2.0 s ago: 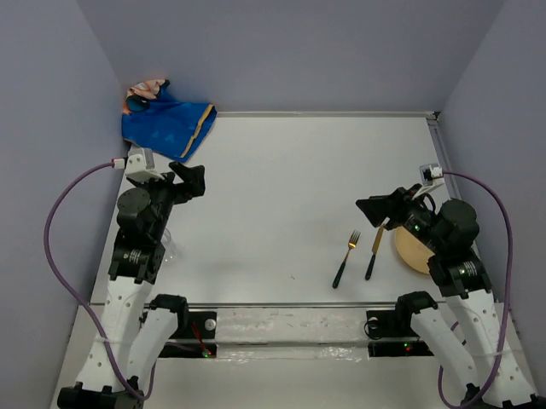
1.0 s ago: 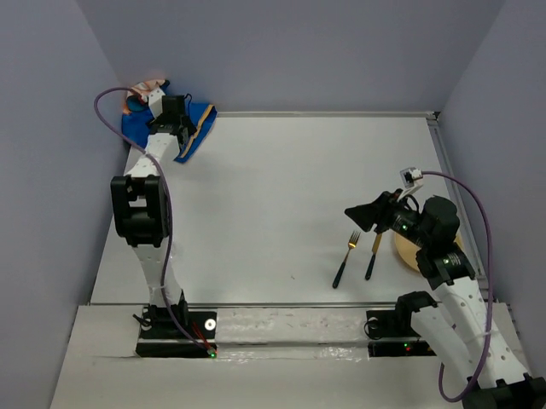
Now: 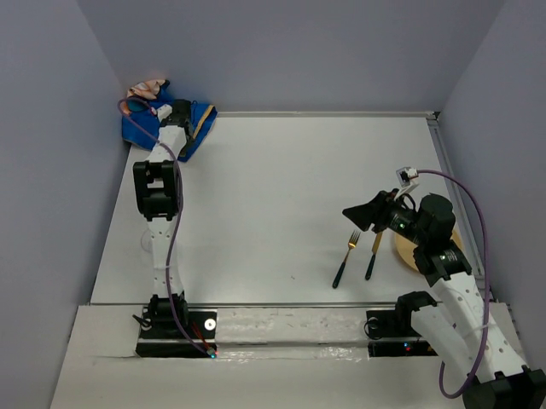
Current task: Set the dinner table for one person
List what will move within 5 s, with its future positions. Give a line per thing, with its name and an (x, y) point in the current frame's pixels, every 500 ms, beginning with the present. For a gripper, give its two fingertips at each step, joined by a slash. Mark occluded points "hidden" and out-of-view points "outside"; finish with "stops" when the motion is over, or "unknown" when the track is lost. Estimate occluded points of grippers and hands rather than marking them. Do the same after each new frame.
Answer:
blue Mickey placemat: (165, 122) (192, 127) (277, 164) (277, 164) (277, 164) (277, 165) (279, 159) (289, 142) (309, 155) (316, 177) (317, 177)
robot's left gripper: (183, 152)/(184, 151) (236, 150)/(236, 150) (313, 164)/(334, 154) (213, 140)/(234, 127) (206, 159)/(226, 149) (218, 153)/(228, 147) (230, 151)/(230, 151) (212, 127)/(212, 127) (256, 179)/(263, 177) (255, 176)/(271, 172) (321, 218)/(326, 221)
robot's right gripper: (342, 210)/(351, 208) (341, 207)/(349, 205) (340, 201)/(350, 202) (330, 199)/(346, 203) (327, 182)/(346, 189) (331, 177)/(334, 178) (337, 160)/(337, 160) (357, 114)/(357, 114) (347, 136)/(347, 136) (331, 112)/(352, 117) (362, 153)/(372, 156)

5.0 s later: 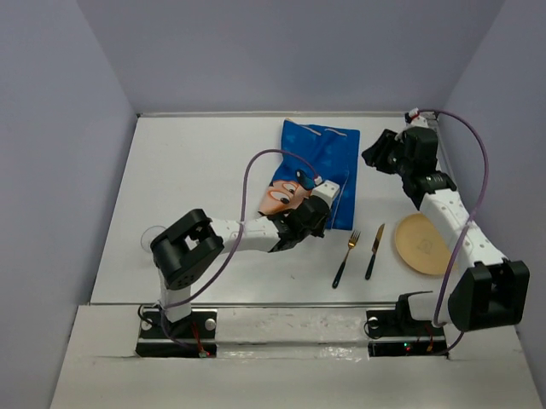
blue Mickey placemat: (317, 177) (317, 177) (317, 177) (317, 177) (317, 177) (309, 177) (301, 177) (292, 172) (285, 173) (280, 176) (280, 176)
robot's left gripper: (321, 219)/(326, 221) (328, 224)/(338, 231) (325, 225)/(332, 230) (328, 224)/(328, 224) (328, 220)/(328, 220) (278, 180)/(278, 180) (234, 180)/(234, 180) (217, 184)/(217, 184) (204, 192)/(204, 192) (205, 200)/(205, 200) (206, 199)/(206, 199)
robot's right gripper: (362, 153)/(372, 156) (362, 164)/(374, 168) (360, 165)/(373, 170) (358, 168)/(372, 173) (357, 173)/(371, 178) (353, 195)/(364, 200) (346, 201)/(354, 205) (345, 176)/(345, 176) (348, 169)/(365, 176) (351, 200)/(358, 204) (349, 198)/(352, 200)

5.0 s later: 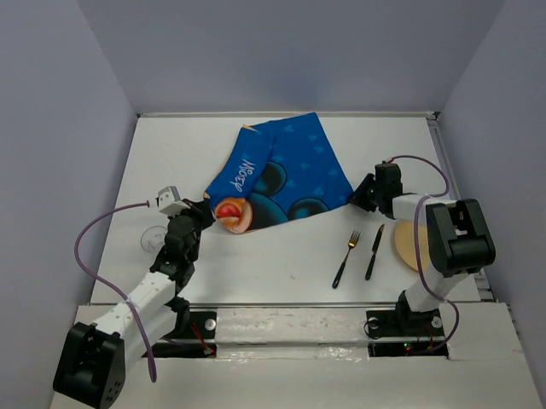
blue Mickey placemat: (280, 176) (280, 176) (280, 176) (280, 176) (281, 176) (286, 170) (286, 178) (284, 144) (283, 129) (279, 169) (280, 174)
robot's left gripper: (205, 199)/(205, 199) (206, 199)/(206, 199) (206, 198)/(206, 198) (206, 198)/(206, 198) (206, 197)/(206, 197) (197, 149)/(197, 149) (177, 132)/(177, 132) (179, 88)/(179, 88) (190, 135)/(190, 135) (204, 196)/(204, 196) (200, 201)/(200, 201)
robot's right gripper: (349, 198)/(352, 200) (352, 199)/(352, 199) (350, 195)/(362, 203) (350, 196)/(354, 199) (355, 197)/(355, 197) (382, 142)/(382, 142) (404, 103)/(404, 103) (389, 66)/(389, 66) (380, 118)/(380, 118) (368, 193)/(368, 193) (375, 201)/(375, 201)

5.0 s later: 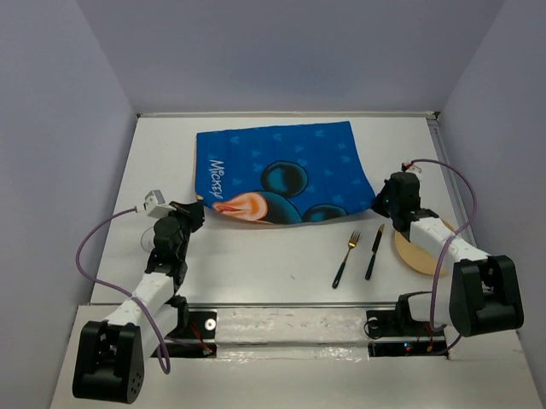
tan round plate: (427, 244) (427, 244) (427, 244) (427, 244) (427, 244) (428, 243) (416, 224) (344, 152) (309, 164) (288, 171) (288, 171)
robot's left gripper: (200, 201)/(200, 201) (192, 210)/(206, 197) (188, 190)/(205, 178) (213, 172)/(233, 174) (221, 194)/(244, 208) (219, 200)/(242, 215) (217, 201)/(241, 215) (191, 196)/(220, 204) (175, 193)/(205, 196) (172, 193)/(202, 195) (142, 193)/(173, 188)
robot's right gripper: (375, 201)/(375, 201) (372, 215)/(374, 216) (368, 202)/(379, 207) (374, 197)/(374, 197) (394, 201)/(406, 208) (401, 217)/(410, 223) (409, 218)/(409, 218) (306, 144)/(306, 144) (267, 183)/(267, 183) (262, 191)/(273, 181) (220, 193)/(236, 183)

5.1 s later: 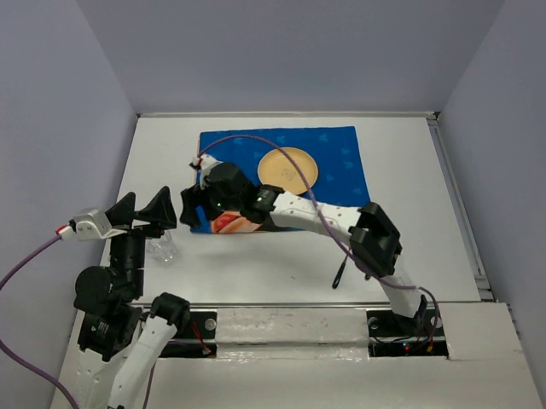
clear drinking glass: (160, 245) (162, 246) (168, 242) (237, 194) (347, 125) (344, 131) (344, 134) stops
robot's left gripper: (133, 190)/(165, 185) (126, 186)/(158, 180) (127, 184)/(159, 179) (140, 183)/(172, 179) (166, 178)/(197, 178) (180, 176)/(210, 178) (183, 176)/(213, 177) (204, 177)/(231, 181) (287, 225)/(310, 237) (324, 253)/(346, 268) (338, 265)/(346, 272)
robot's right gripper: (183, 215)/(202, 202) (159, 234)/(177, 224) (172, 234)/(172, 234) (239, 155)/(240, 154) (361, 121)/(362, 121) (358, 127)/(359, 127) (355, 129)/(360, 130) (354, 120)/(369, 124) (361, 154)/(373, 159) (368, 179)/(380, 183) (366, 186)/(377, 189)

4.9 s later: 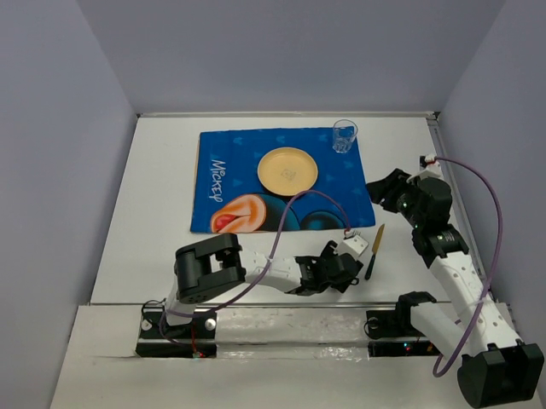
gold fork with dark handle: (346, 259) (332, 245) (311, 224) hidden hidden hidden hidden hidden (233, 181) stops
robot's left gripper: (334, 263)/(348, 275) (336, 267)/(336, 267) (261, 190)/(261, 190) (227, 186)/(227, 186) (236, 184)/(236, 184) (232, 188)/(236, 188) (221, 184)/(244, 182) (240, 154)/(270, 155) (205, 176)/(233, 185) (204, 189)/(233, 200) (203, 186)/(231, 198)
robot's right gripper: (366, 184)/(377, 188) (368, 185)/(379, 189) (369, 187)/(381, 190) (359, 197)/(370, 200) (355, 204)/(365, 206) (355, 206)/(364, 209) (356, 210)/(366, 214) (363, 232)/(374, 239) (368, 246)/(379, 253) (374, 258)/(380, 262) (377, 259)/(377, 259)

